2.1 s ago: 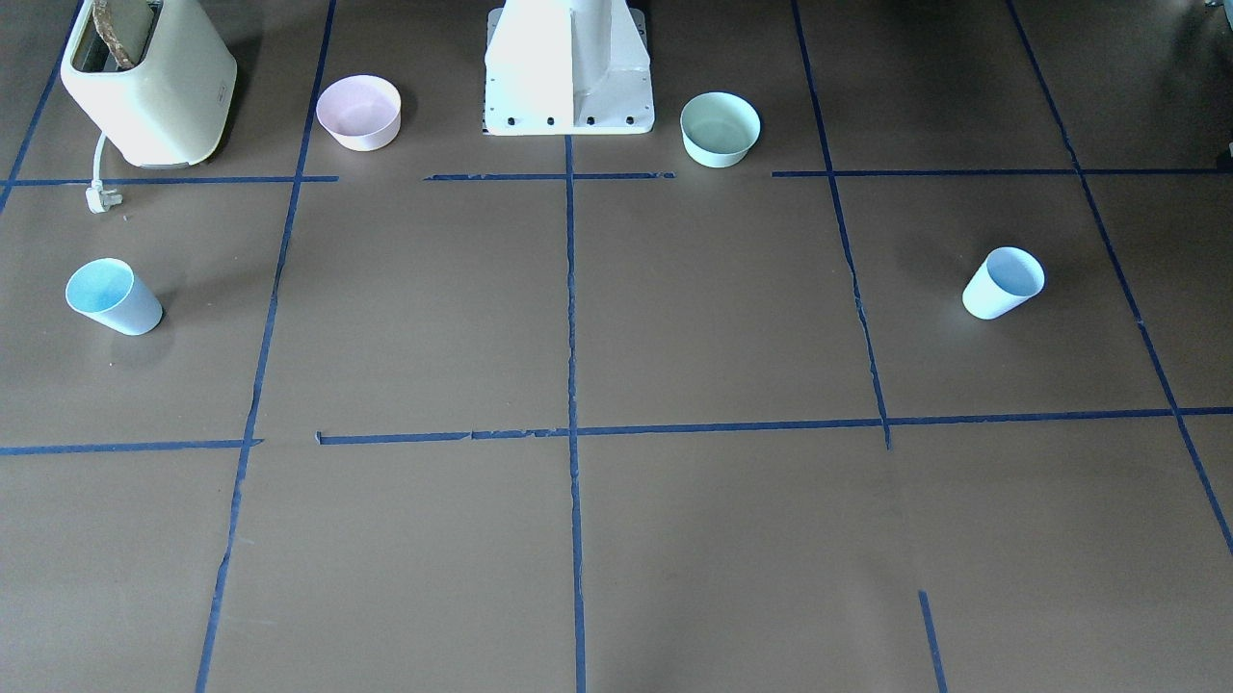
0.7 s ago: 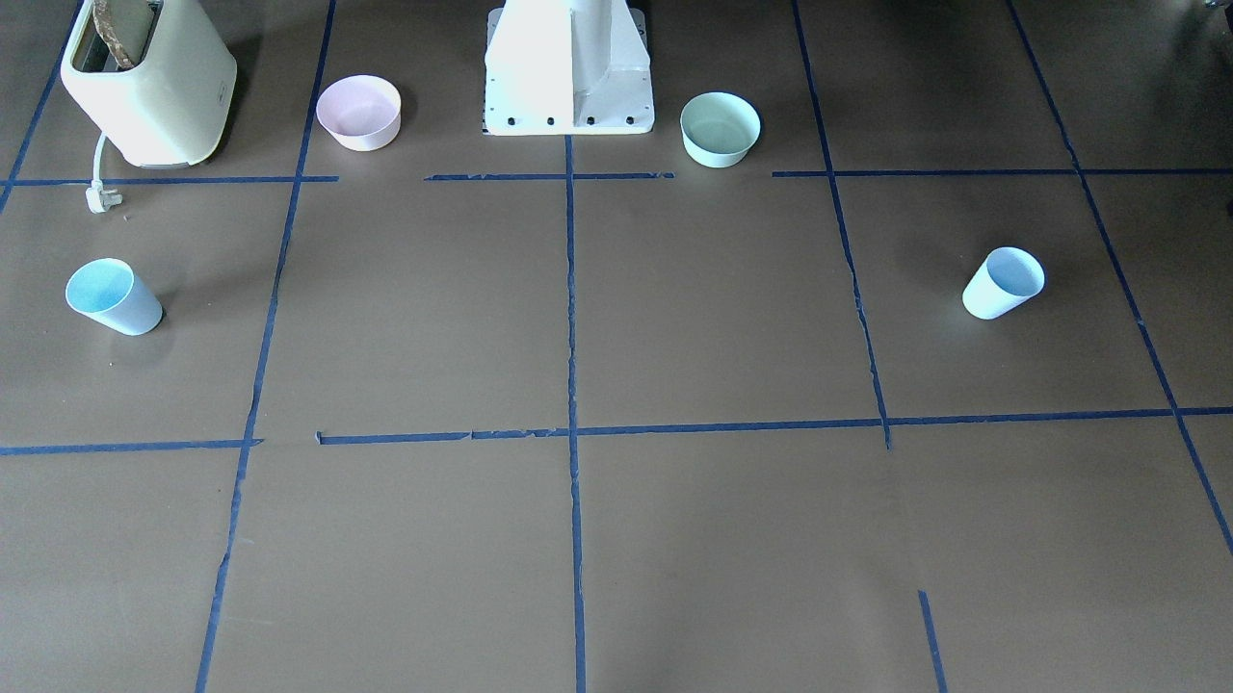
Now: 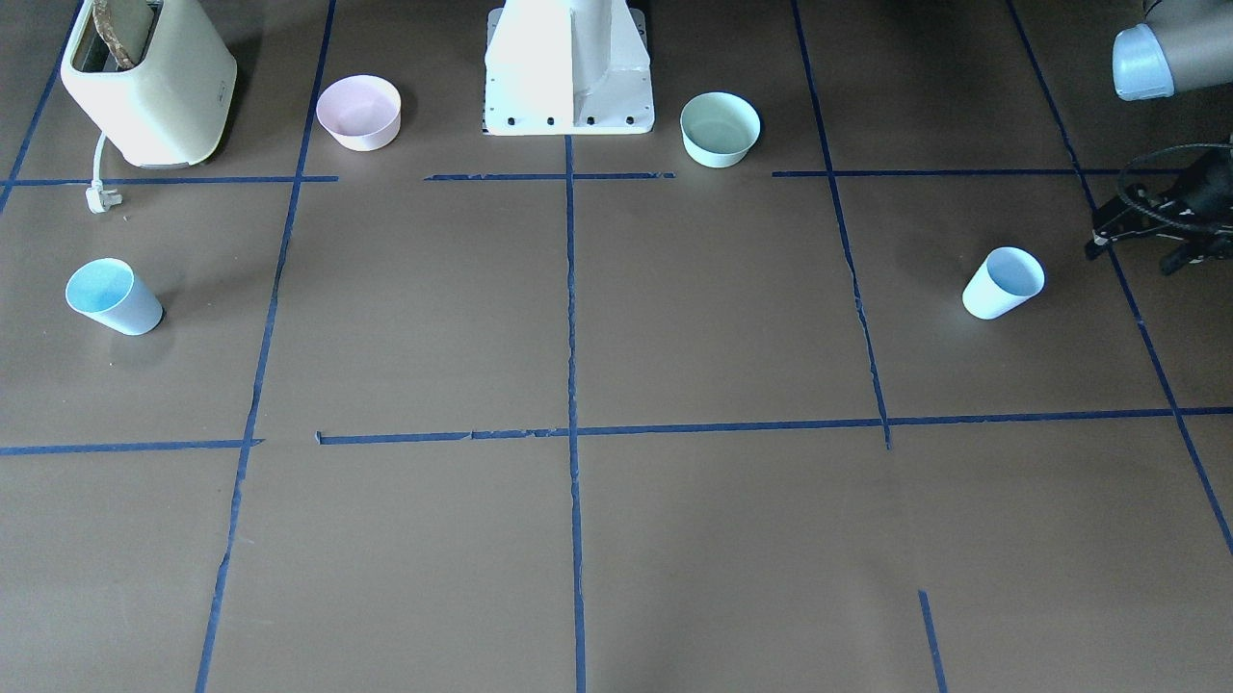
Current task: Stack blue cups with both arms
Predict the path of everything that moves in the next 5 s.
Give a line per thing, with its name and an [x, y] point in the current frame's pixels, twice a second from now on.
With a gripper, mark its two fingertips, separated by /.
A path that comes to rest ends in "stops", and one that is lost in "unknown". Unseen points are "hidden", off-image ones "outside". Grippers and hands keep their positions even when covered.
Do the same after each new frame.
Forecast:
pale blue cup: [1004, 283] [1004, 283] [1004, 283] [1004, 283] [970, 283] [934, 283] [799, 289] [664, 295] [561, 300] stops
robot's left gripper: [1161, 271]/[1092, 258] [1097, 277]/[1033, 273] [1067, 277]/[1005, 273] [1041, 281]/[999, 281] [1003, 286]/[1001, 286] [895, 293]/[893, 293] [677, 286]/[674, 286] [585, 309]/[582, 309] [585, 309]/[564, 308] [650, 286]/[580, 284] [896, 272]/[820, 256]

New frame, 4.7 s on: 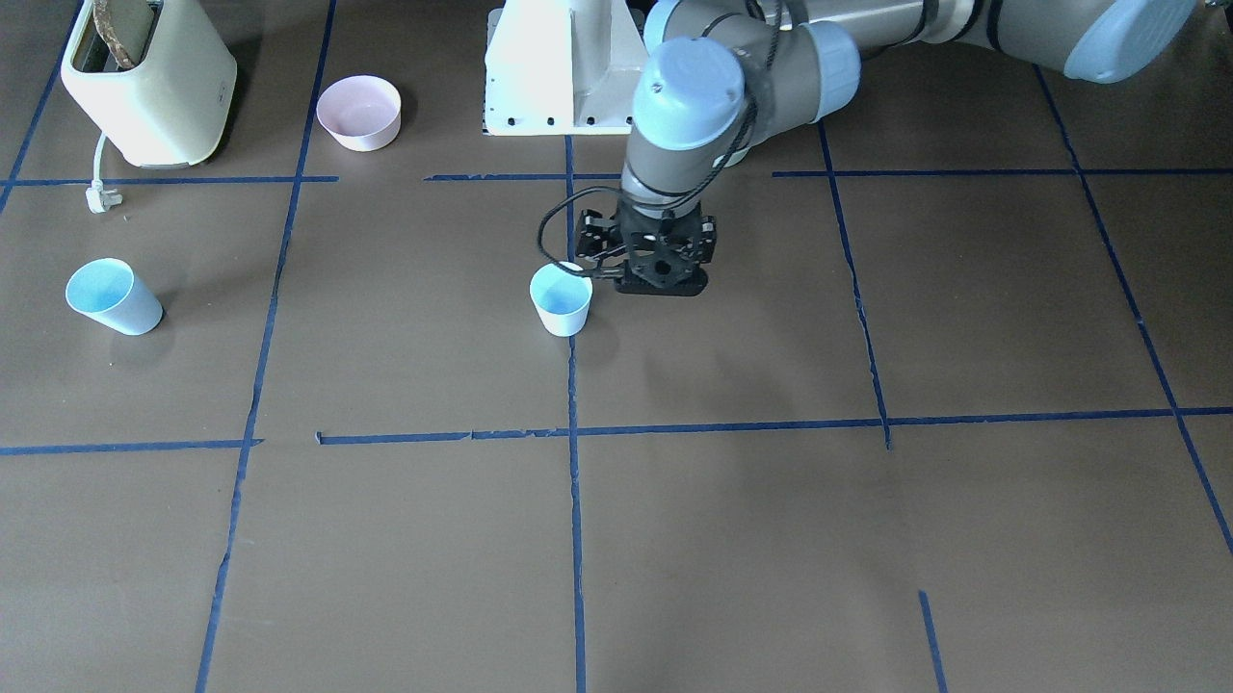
blue cup: [114, 296] [114, 296] [114, 296] [114, 296] [114, 296] [115, 297] [118, 297] [120, 298] [128, 296] [225, 291] [450, 286]
robot's left gripper: [734, 273]/[660, 265] [1034, 265]/[957, 245] outside/[1196, 197] outside stops
robot's right gripper: outside outside outside outside [77, 277]/outside [98, 289]/[23, 295] [107, 298]/[38, 303] [109, 308]/[81, 311] [109, 305]/[107, 305] [196, 319]/[193, 319] [435, 301]/[433, 301]

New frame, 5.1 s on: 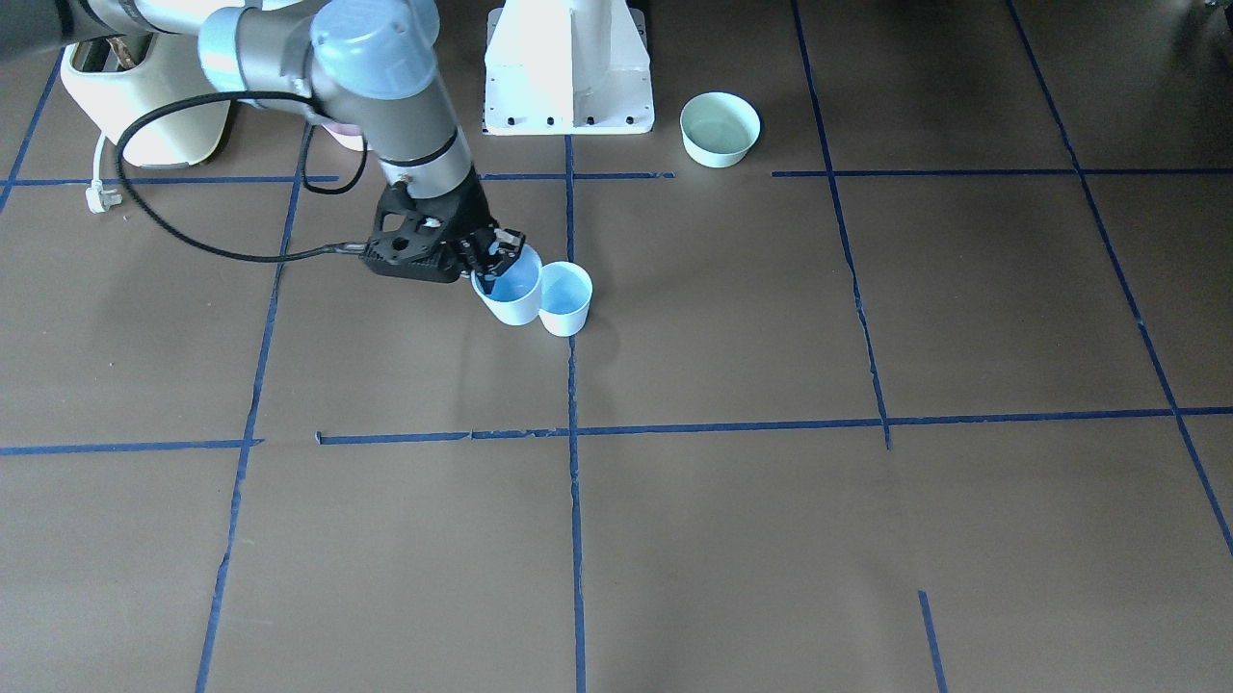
blue cup: [509, 285] [535, 289] [561, 293] stops
robot's right gripper: [483, 288]/[481, 288] [537, 270]/[534, 270] [543, 272]/[529, 270] [563, 272]/[504, 263] [483, 302]/[410, 297] [182, 321]/[99, 335] outside outside outside outside outside

